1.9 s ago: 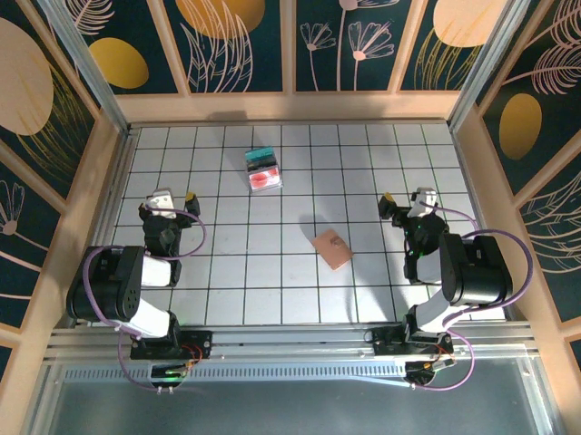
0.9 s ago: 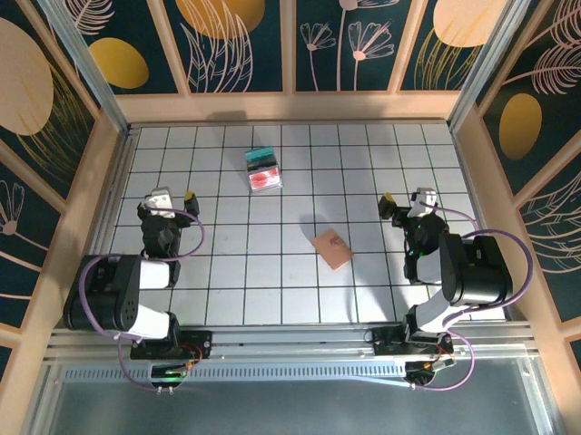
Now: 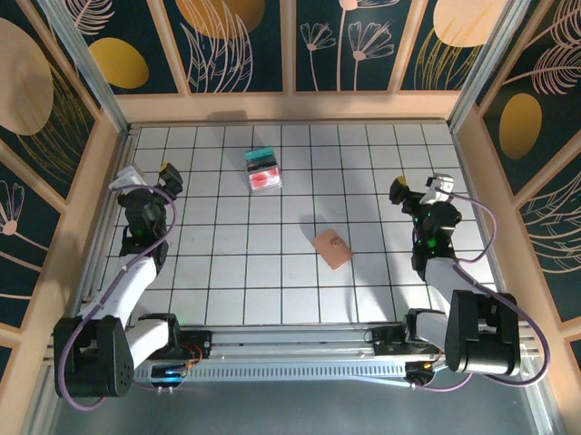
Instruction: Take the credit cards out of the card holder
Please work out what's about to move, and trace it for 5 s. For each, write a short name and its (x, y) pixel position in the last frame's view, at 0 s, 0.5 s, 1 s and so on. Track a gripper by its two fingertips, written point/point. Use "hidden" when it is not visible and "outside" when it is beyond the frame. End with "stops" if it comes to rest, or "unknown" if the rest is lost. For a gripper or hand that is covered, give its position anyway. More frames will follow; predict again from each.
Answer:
pink card holder: (332, 249) (332, 249) (332, 249) (331, 250) (327, 254) (323, 255) (320, 252) (316, 248) (310, 242) (300, 226) (295, 216)
robot's left gripper: (136, 183)/(164, 165) (176, 188)/(201, 173) (182, 200)/(207, 185) (184, 202)/(208, 187) (184, 204)/(208, 189) (184, 205)/(209, 190) (184, 205)/(208, 190) (182, 203)/(206, 185) (190, 199)/(213, 181) (246, 209)/(267, 198) (268, 206)/(287, 197)
robot's right gripper: (401, 177)/(434, 181) (379, 176)/(409, 182) (329, 222)/(357, 221) (318, 238)/(345, 236) (304, 250)/(330, 248) (308, 258)/(337, 253) (307, 266)/(337, 259) (311, 264)/(332, 258) (304, 253)/(321, 248) (293, 235)/(308, 230) (288, 230)/(303, 225)

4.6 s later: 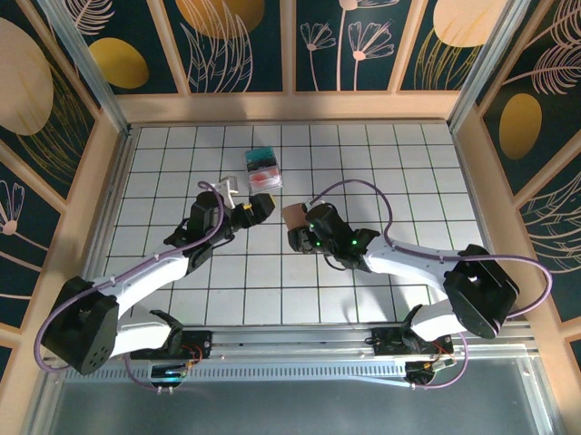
pink card holder: (298, 223) (294, 215) (290, 211) (288, 208) (290, 211) (292, 213) (296, 209) (297, 206) (293, 207) (288, 208) (283, 203)
robot's left gripper: (253, 207)/(272, 197) (271, 206)/(289, 197) (281, 205)/(290, 201) (283, 201)/(284, 200) (283, 193)/(285, 193) (294, 201)/(295, 202) (297, 196)/(297, 197) (294, 193)/(298, 197) (283, 213)/(290, 220) (287, 216)/(288, 218) (279, 210)/(281, 211)
robot's right gripper: (292, 234)/(307, 229) (286, 228)/(302, 223) (281, 224)/(297, 219) (277, 219)/(302, 209) (301, 194)/(323, 184) (301, 209)/(313, 196) (301, 215)/(309, 204) (304, 208)/(306, 205) (299, 210)/(300, 208) (297, 210)/(298, 209) (303, 189)/(312, 187)

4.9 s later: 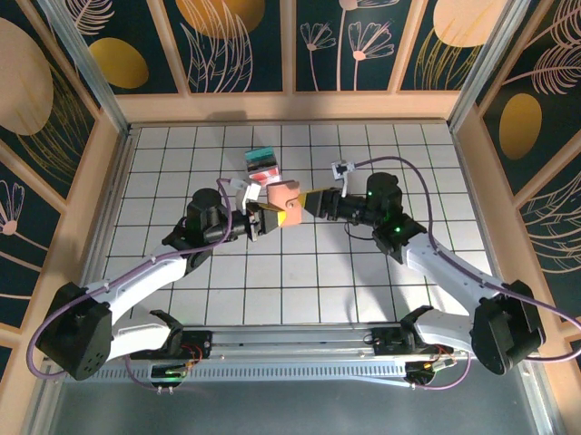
robot's right gripper: (299, 197)/(306, 193) (293, 183)/(302, 183) (281, 194)/(290, 194) (277, 196)/(286, 196) (281, 196)/(284, 195) (285, 196)/(285, 196) (287, 196)/(287, 196) (301, 192)/(301, 192) (310, 189)/(326, 191) (296, 192)/(312, 187) (306, 197)/(315, 193)

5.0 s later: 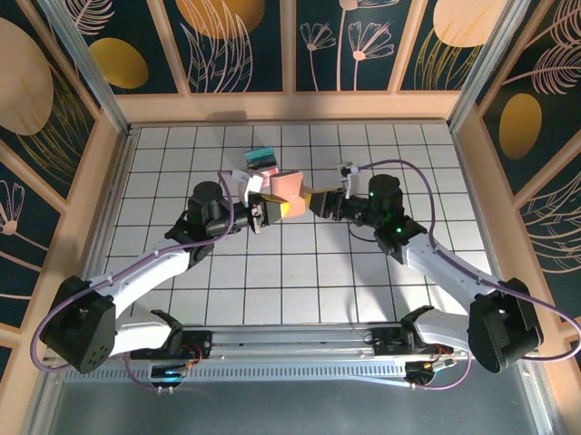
robot's left gripper: (286, 202)/(288, 203) (290, 204)/(291, 205) (290, 209)/(291, 211) (288, 208)/(289, 210) (289, 210)/(290, 211) (290, 208)/(290, 209) (294, 205)/(299, 210) (295, 201)/(301, 205) (291, 196)/(300, 198) stops
robot's right gripper: (306, 197)/(314, 193) (309, 196)/(313, 190) (308, 201)/(310, 196) (312, 202)/(314, 197) (307, 203)/(308, 198) (303, 202)/(304, 199) (302, 202)/(302, 202) (307, 198)/(307, 198) stops

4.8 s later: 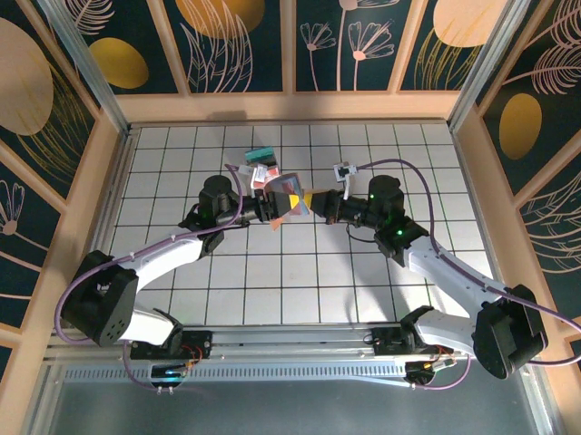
robot's right gripper: (305, 197)/(305, 196) (302, 198)/(308, 195) (304, 197)/(305, 196) (311, 194)/(311, 194) (311, 184)/(312, 184) (306, 186)/(306, 186) stops

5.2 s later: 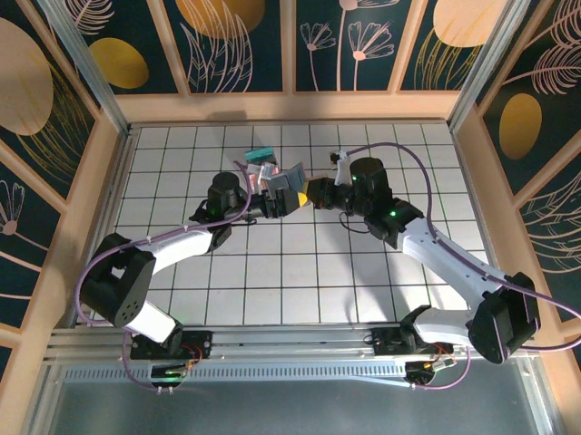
pink card holder: (280, 188) (277, 183) (283, 184) (282, 184) (281, 185) (281, 184) (283, 184) (288, 185) (293, 194) (294, 209) (295, 223)
robot's left gripper: (296, 198)/(307, 197) (297, 193)/(308, 192) (301, 195)/(309, 195) (302, 197)/(307, 197) (301, 197)/(307, 197) (300, 196)/(309, 198) (302, 196)/(306, 196) (302, 201)/(303, 201) (301, 207)/(302, 207) (302, 223)/(304, 222) (301, 235)/(303, 234)
robot's right gripper: (304, 186)/(305, 186) (300, 177)/(300, 177) (310, 179)/(310, 179) (312, 181)/(312, 181) (304, 181)/(304, 181) (308, 179)/(308, 179) (311, 179)/(311, 179) (318, 180)/(325, 181) (336, 178)/(355, 180) (334, 184)/(349, 186) (316, 202)/(328, 204)

